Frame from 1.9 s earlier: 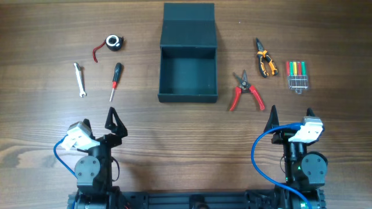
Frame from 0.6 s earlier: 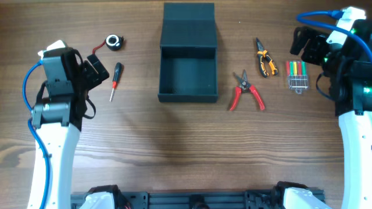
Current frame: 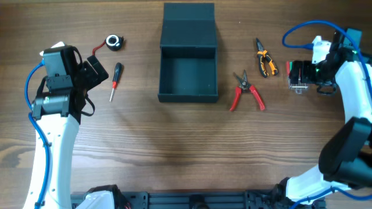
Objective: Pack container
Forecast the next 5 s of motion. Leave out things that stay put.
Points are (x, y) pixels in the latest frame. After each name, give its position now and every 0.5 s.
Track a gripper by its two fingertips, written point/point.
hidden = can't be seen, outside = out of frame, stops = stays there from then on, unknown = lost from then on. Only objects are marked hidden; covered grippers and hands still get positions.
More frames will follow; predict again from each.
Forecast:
clear case of colourful screwdrivers: (298, 77) (298, 77) (298, 77) (297, 77) (297, 77) (296, 77) (295, 77) (277, 48) (228, 36) (187, 52) (183, 60)
robot's right gripper: (290, 76)/(318, 77) (292, 68)/(319, 66) (288, 72)/(314, 71) (284, 69)/(309, 71) (282, 75)/(307, 76) (285, 76)/(304, 78) (286, 76)/(303, 78) (292, 61)/(311, 64) (206, 42)/(222, 27) (180, 55)/(191, 39) (179, 69)/(184, 52)

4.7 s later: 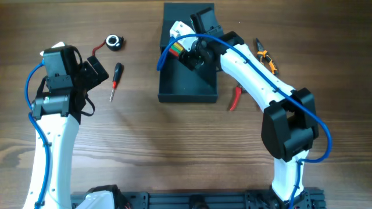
clear case of colourful screwdrivers: (183, 55) (184, 64) (183, 67) (180, 56) (183, 63) (182, 70) (181, 72) stops
robot's right gripper: (179, 60)/(189, 44) (180, 75)/(184, 57) (180, 75)/(186, 59) (175, 60)/(182, 42) (180, 69)/(182, 51) (180, 72)/(182, 54) (179, 75)/(184, 49) outside (235, 43)/(261, 35) (252, 57)/(271, 51) (250, 61)/(271, 54)

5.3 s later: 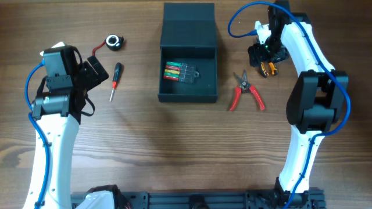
orange and black pliers: (266, 59) (265, 59) (264, 59) (268, 50) (206, 51) (188, 72) (189, 78) (192, 82) (195, 91) stops
robot's right gripper: (252, 64)/(270, 60) (251, 64)/(267, 62) (256, 69)/(258, 69) (258, 64)/(260, 64) (209, 56)/(211, 53) (192, 80)/(192, 77) (198, 85)/(198, 82) (201, 94)/(201, 91) (200, 95)/(202, 80) (213, 52)/(225, 36) (258, 80)/(277, 80)

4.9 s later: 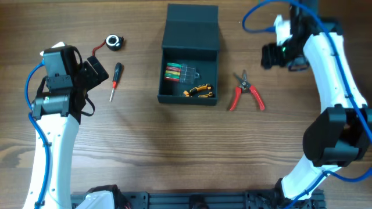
red-handled snips: (246, 91) (246, 91) (247, 90) (246, 64) (231, 40) (201, 71) (189, 82) stops
robot's left gripper: (68, 82)/(96, 66) (68, 82)/(96, 66) (68, 82)/(96, 66) (68, 82)/(96, 66) (68, 82)/(96, 66) (68, 82)/(96, 66) (68, 82)/(96, 66) (68, 82)/(96, 66) (68, 82)/(96, 66) (80, 84)/(107, 68) (75, 41)/(104, 30)
robot's right gripper: (262, 65)/(282, 63) (256, 97)/(270, 95) (255, 96)/(263, 94) (259, 87)/(261, 87) (213, 52)/(214, 50) (197, 75)/(196, 73) (193, 66)/(192, 64) (192, 74)/(191, 64) (243, 20)/(260, 15) (299, 28)/(328, 41) (297, 31)/(325, 45)

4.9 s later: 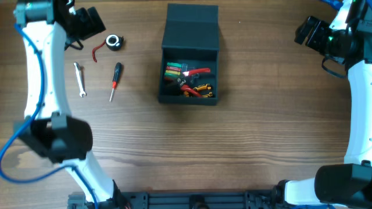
round tape measure with red strap: (113, 43) (113, 43) (113, 43) (113, 43) (113, 43) (113, 43) (113, 44) (113, 44) (115, 43) (121, 33) (157, 46)
robot's left gripper: (71, 41)/(100, 28) (86, 24)/(115, 23) (108, 35)/(133, 41) (98, 40)/(123, 42) (102, 37)/(125, 39) (106, 40)/(129, 42) (108, 42)/(127, 44) (110, 43)/(125, 44) (113, 45)/(125, 45) (118, 32)/(131, 34) (166, 42)/(179, 49)

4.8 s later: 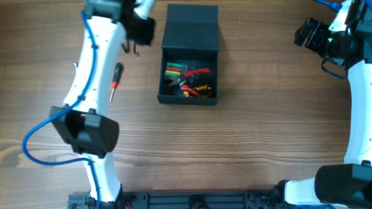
round tape measure with red strap: (141, 37) (181, 60) (177, 62) (174, 64) (174, 66) (174, 66) (174, 66) (174, 66) (174, 66) (174, 66) hidden
black and red screwdriver: (116, 80) (116, 80) (116, 80) (116, 80) (116, 80) (116, 80) (116, 80) (116, 80) (118, 76) (122, 71) hidden
robot's left gripper: (137, 32)/(151, 37) (179, 53)/(190, 60) (168, 56)/(179, 61) (167, 57)/(180, 63) (152, 48)/(176, 59) (89, 66)/(117, 66) (107, 75)/(127, 79) (108, 70)/(125, 74) (113, 73)/(123, 75) (119, 79)/(120, 79) (165, 51)/(166, 53)

